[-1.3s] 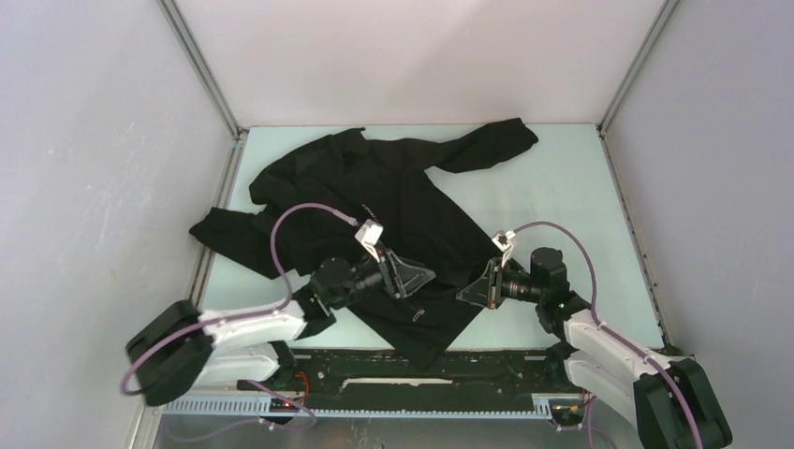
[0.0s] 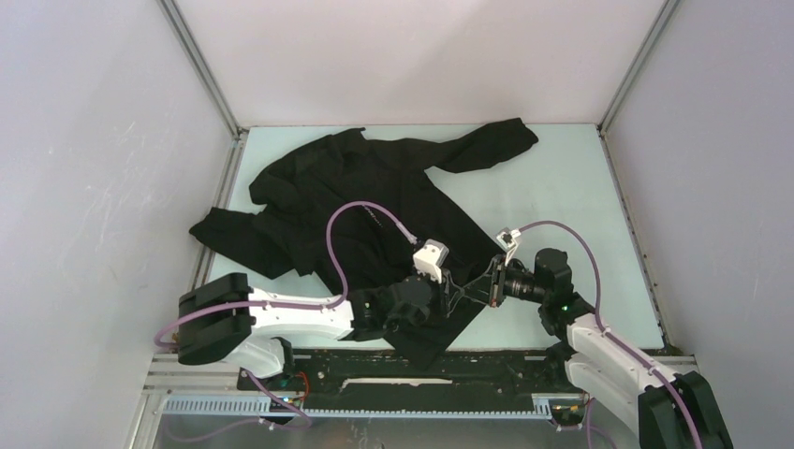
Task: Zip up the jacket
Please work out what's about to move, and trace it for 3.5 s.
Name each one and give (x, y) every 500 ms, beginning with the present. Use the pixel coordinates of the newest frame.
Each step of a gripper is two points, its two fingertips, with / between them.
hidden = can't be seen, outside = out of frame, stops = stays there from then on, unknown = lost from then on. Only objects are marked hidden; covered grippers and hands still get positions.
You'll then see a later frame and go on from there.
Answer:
robot's left gripper: (456, 286)/(463, 289) (454, 283)/(460, 285) (457, 280)/(457, 280) (428, 276)/(428, 276) (348, 236)/(348, 236) (283, 185)/(283, 185) (276, 170)/(277, 170) (282, 161)/(314, 158)
robot's right gripper: (458, 290)/(458, 289) (458, 288)/(459, 288) (461, 288)/(461, 288) (472, 291)/(472, 291) (478, 295)/(478, 295) (482, 294)/(483, 294) (484, 293)/(484, 293) (488, 283)/(509, 287)

